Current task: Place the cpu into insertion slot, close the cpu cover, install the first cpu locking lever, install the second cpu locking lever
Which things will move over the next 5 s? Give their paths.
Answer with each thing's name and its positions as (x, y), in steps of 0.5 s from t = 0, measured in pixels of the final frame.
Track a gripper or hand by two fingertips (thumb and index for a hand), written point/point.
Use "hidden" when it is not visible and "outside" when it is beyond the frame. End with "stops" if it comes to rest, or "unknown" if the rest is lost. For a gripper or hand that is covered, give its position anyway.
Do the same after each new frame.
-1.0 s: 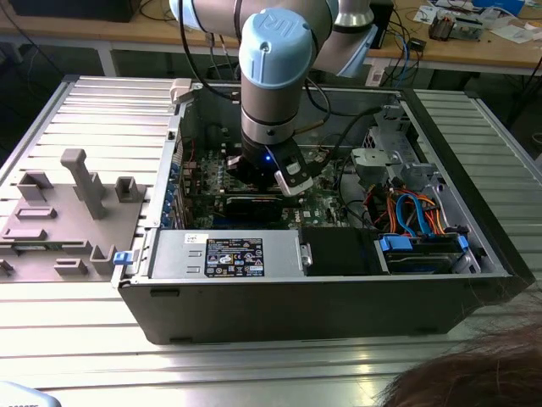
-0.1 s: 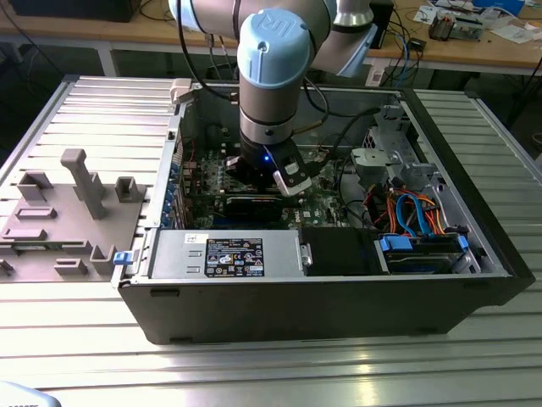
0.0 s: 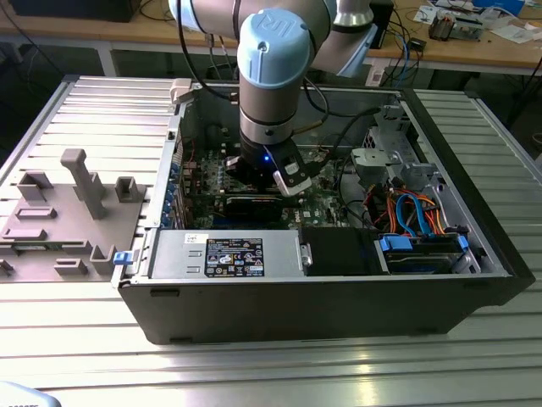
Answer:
human hand: outside outside outside outside outside outside (509, 365)/(529, 338) (523, 371)/(539, 351) (514, 387)/(527, 367) outside outside
gripper: (261, 192)/(261, 192) (262, 187)/(261, 187) (253, 185)/(253, 185) (244, 183)/(243, 183) (243, 184)/(243, 184) (243, 185)/(242, 185) (243, 185)/(242, 185) (243, 186)/(243, 186) (248, 183)/(248, 183) (257, 181)/(256, 181) (264, 179)/(264, 179)

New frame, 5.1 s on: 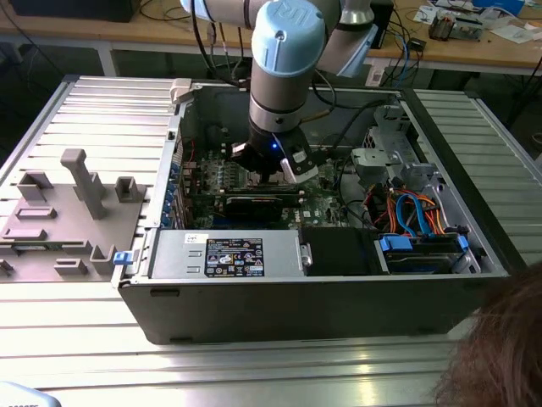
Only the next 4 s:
gripper: (265, 178)/(265, 178) (266, 175)/(265, 175) (266, 172)/(266, 172) (268, 167)/(268, 167) (269, 162)/(269, 162) (270, 157)/(269, 157) (270, 151)/(270, 151) (271, 146)/(271, 146) (271, 142)/(271, 142)

